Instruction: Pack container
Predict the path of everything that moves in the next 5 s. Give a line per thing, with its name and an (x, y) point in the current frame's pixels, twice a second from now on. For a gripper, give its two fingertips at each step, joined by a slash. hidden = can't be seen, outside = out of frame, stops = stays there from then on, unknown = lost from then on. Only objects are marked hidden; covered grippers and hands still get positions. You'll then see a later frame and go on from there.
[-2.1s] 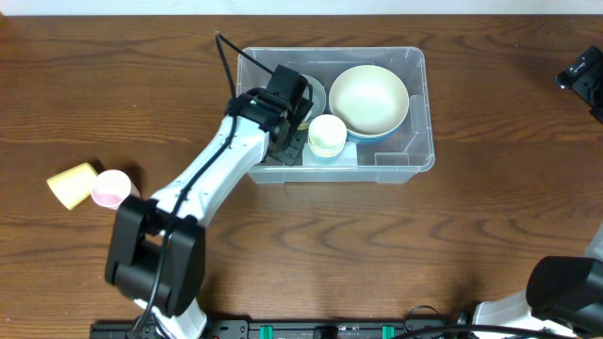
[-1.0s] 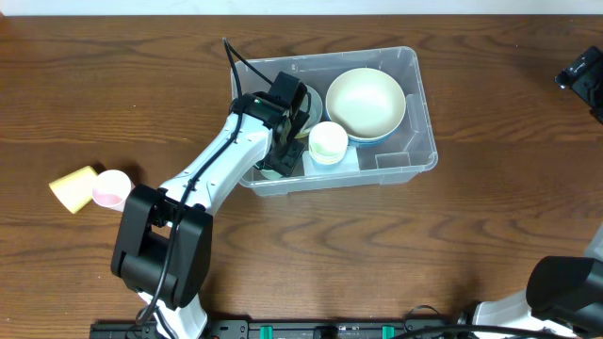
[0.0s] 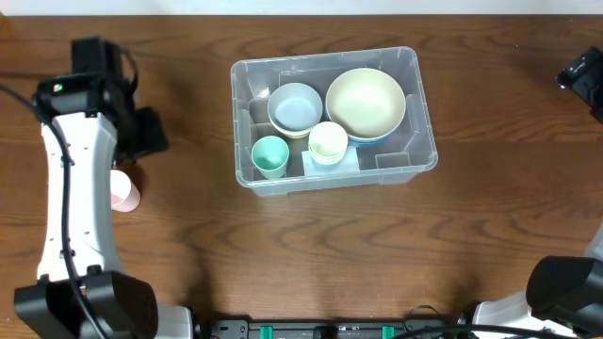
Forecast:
pink cup: (116, 190) (116, 190) (116, 190) (118, 190) (129, 189) hidden hidden hidden hidden (269, 151) (269, 151)
robot's left gripper: (129, 156)/(160, 147) (134, 191)/(161, 179) (130, 186)/(157, 174) (124, 178)/(151, 166) (147, 186)/(150, 185) (178, 162)/(179, 161) (259, 137)/(260, 137) (280, 152)/(281, 153) (266, 141)/(292, 155) (134, 113)/(171, 107) (57, 148)/(68, 124)

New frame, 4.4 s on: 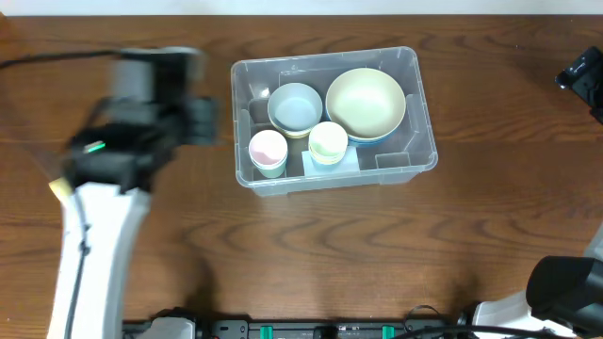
yellow cup: (76, 188) (77, 188) (77, 188) (77, 188) (77, 188) (77, 188) (88, 175) (89, 162) (169, 119) (266, 115) (263, 121)
robot's left gripper: (169, 107)/(207, 107) (60, 143)/(77, 119) (64, 158)/(65, 133) (53, 193)/(56, 165) (48, 210)/(50, 181) (51, 204)/(54, 177) (74, 173)/(76, 166) (85, 146)/(85, 145) (185, 82)/(186, 82) (271, 126)/(272, 126) (262, 139)/(263, 140)

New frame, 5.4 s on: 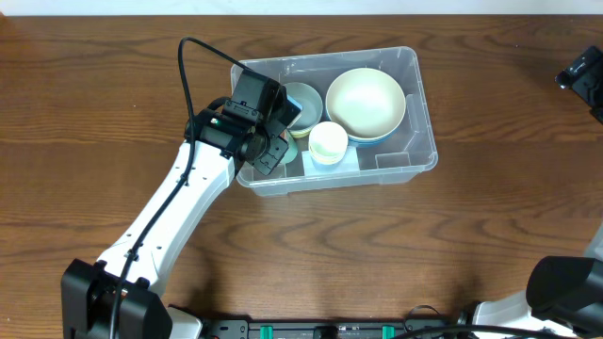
robot's left gripper: (268, 144)/(268, 144) (273, 141)/(274, 142) (280, 149)/(281, 149) (287, 154)/(294, 161) (270, 134)/(297, 160) (232, 119)/(280, 144) (190, 159)/(249, 179) (113, 207)/(185, 217) (101, 186)/(167, 180) (161, 177)/(211, 176) (170, 188)/(217, 186)

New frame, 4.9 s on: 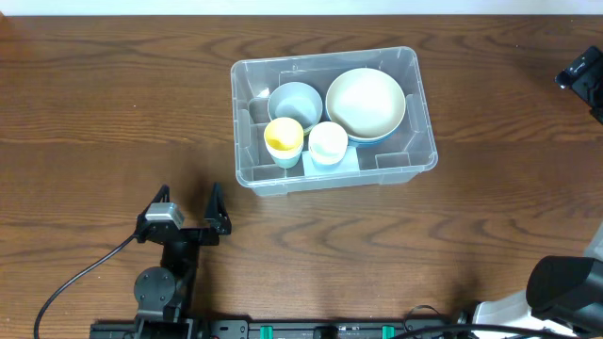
robot's right gripper: (572, 80)/outside (572, 80)/outside (572, 80)/outside (570, 80)/outside (435, 64)/(489, 80) (472, 31)/(537, 42) (485, 130)/(553, 130) (463, 173)/(522, 173) (448, 181)/(504, 181) (438, 189)/(491, 188) (438, 190)/(491, 187)

